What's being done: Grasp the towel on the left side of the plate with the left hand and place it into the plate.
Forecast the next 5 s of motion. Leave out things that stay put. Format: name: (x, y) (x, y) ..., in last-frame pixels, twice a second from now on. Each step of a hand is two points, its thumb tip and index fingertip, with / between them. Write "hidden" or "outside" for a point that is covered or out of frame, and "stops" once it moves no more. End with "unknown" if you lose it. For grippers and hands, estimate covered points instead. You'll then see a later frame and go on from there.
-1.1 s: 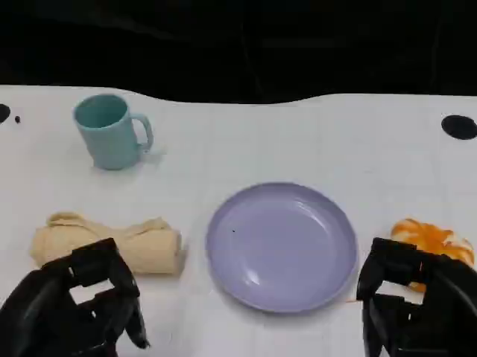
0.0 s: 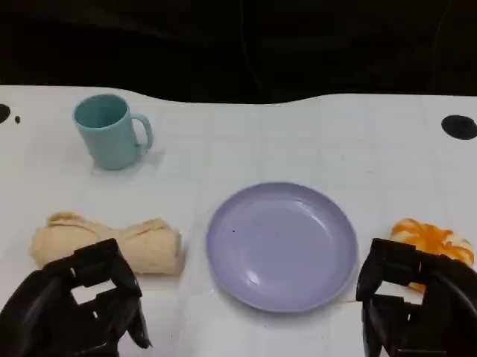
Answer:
rolled beige towel: (107, 246) (107, 246) (106, 246) (104, 244) (102, 247) (125, 242) (192, 206) (264, 222) (272, 247) (274, 252) (274, 252)
left black robot hand: (149, 346)/(138, 295) (136, 310)/(139, 235) (124, 280)/(138, 191) (119, 271)/(134, 205) (116, 272)/(133, 217) (138, 270)/(158, 211) (203, 239)/(221, 173) (272, 251)/(291, 194) (283, 263)/(299, 196) (277, 252)/(285, 172) (232, 253)/(239, 179)

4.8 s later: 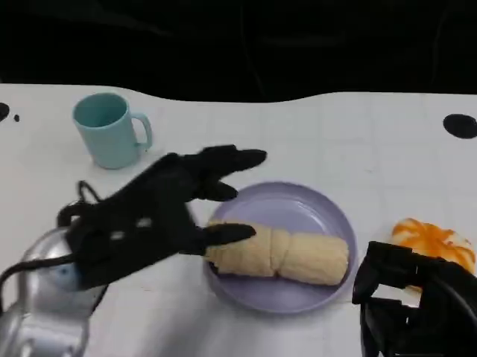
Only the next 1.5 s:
left black robot hand: (254, 231)/(265, 155) (199, 287)/(202, 215) (163, 327)/(161, 257) (158, 341)/(154, 268)

